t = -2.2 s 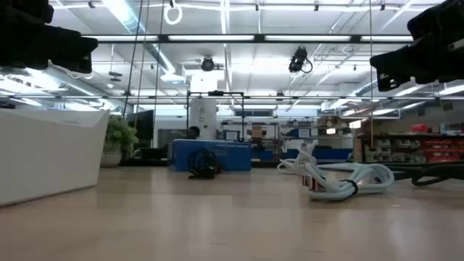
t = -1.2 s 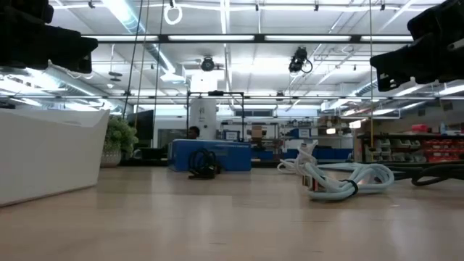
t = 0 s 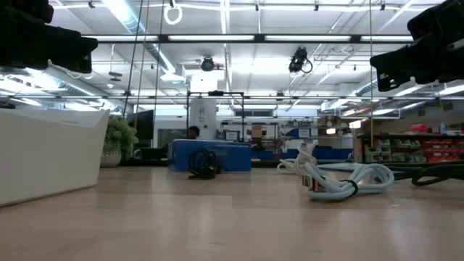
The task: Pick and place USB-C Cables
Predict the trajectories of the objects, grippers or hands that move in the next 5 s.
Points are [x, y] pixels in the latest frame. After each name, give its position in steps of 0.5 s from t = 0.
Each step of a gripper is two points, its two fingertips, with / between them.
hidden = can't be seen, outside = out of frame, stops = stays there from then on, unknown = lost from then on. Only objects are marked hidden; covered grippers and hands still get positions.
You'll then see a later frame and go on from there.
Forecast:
white coiled cable: [299, 159] [299, 159] [299, 159] [299, 159] [299, 159] [299, 159] [299, 159] [299, 159] [299, 159] [293, 153] [244, 108]
right gripper: [370, 59]/[372, 65] [370, 59]/[372, 65] [377, 53]/[380, 57] [384, 47]/[389, 50] [357, 54]/[360, 57] [313, 80]/[315, 83] [302, 128]/[313, 133] [295, 143]/[319, 153] [292, 156]/[318, 165] [287, 161]/[309, 164] [259, 122]/[271, 138]

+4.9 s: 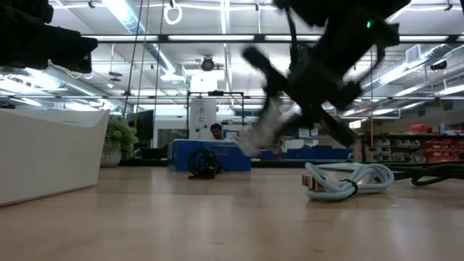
white coiled cable: [262, 129] [169, 22] hidden hidden hidden [3, 45] [6, 48] hidden hidden hidden hidden
right gripper: [259, 122]/[271, 138] outside outside outside outside [1, 81]/[0, 94] [4, 87]/[0, 101] [5, 90]/[0, 103] [3, 89]/[0, 101] [28, 51]/[36, 57] [183, 116]/[199, 129]

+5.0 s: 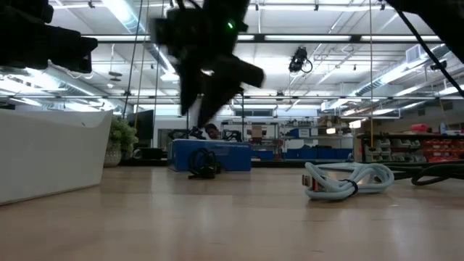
black cable bundle with red strap: [204, 164] [204, 164] [204, 164] [194, 156] hidden hidden hidden [49, 90] [75, 103] hidden hidden
white plastic bin: [50, 154] [50, 154] [50, 154] [50, 154] [48, 154] [45, 153] [49, 154] [57, 152] [67, 141] stops
right gripper: [183, 116]/[199, 129] [193, 143]/[215, 150] [201, 173]/[221, 175] [194, 161]/[201, 162] outside outside outside [36, 78]/[39, 87] [62, 92]/[67, 102] [74, 82]/[81, 91] [167, 105]/[180, 109]

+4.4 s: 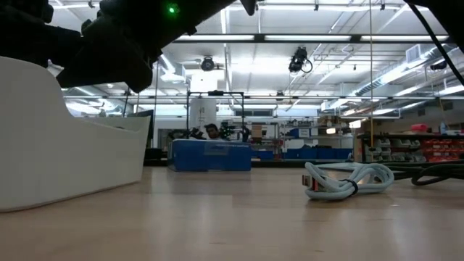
pale blue cable with black tie: [348, 182] [348, 182] [348, 182] [348, 182] [348, 182] [303, 151] [132, 70] [60, 64] hidden hidden hidden
right gripper: [56, 77]/[61, 87] [149, 101]/[160, 105] [242, 124]/[260, 124] [304, 166]/[334, 167] [315, 191]/[347, 203] [281, 154]/[286, 159] [109, 46]/[114, 52] [52, 52]/[57, 62] [95, 66]/[99, 85] [245, 78]/[249, 81] [401, 99]/[421, 100]

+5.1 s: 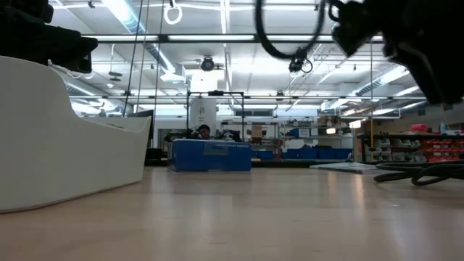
large black looped cable: [432, 173] [429, 171] [427, 168] [357, 124] [207, 29] [87, 46] [34, 57] [26, 58] stops
right gripper: [432, 104]/[455, 104] [445, 128]/[459, 134] [457, 153]/[463, 164] [448, 165]/[461, 174] outside [42, 15]/[45, 23] [57, 66]/[64, 81] [67, 36]/[75, 48] [58, 0]/[68, 4] outside outside

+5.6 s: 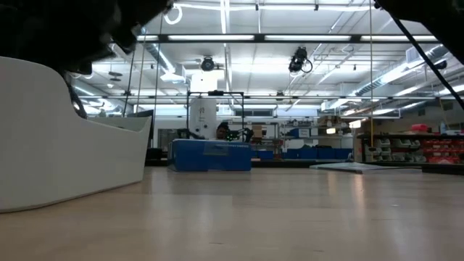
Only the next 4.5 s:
large black looped cable: [48, 88] [76, 103] [81, 103] [86, 104] [99, 106] [106, 107] [81, 99] [42, 83] [41, 91] [40, 96]
white plastic bin: [68, 140] [68, 140] [68, 140] [70, 140] [75, 140] [78, 140] [74, 140] [70, 141] [67, 141] [65, 141]
right gripper: [42, 67]/[57, 75] [52, 84]/[65, 95] [52, 79]/[64, 90] [78, 104]/[89, 119] [89, 108]/[104, 121] [96, 108]/[111, 122] [85, 108]/[99, 121] [75, 104]/[89, 116] [59, 78]/[77, 91] [67, 87]/[82, 100]

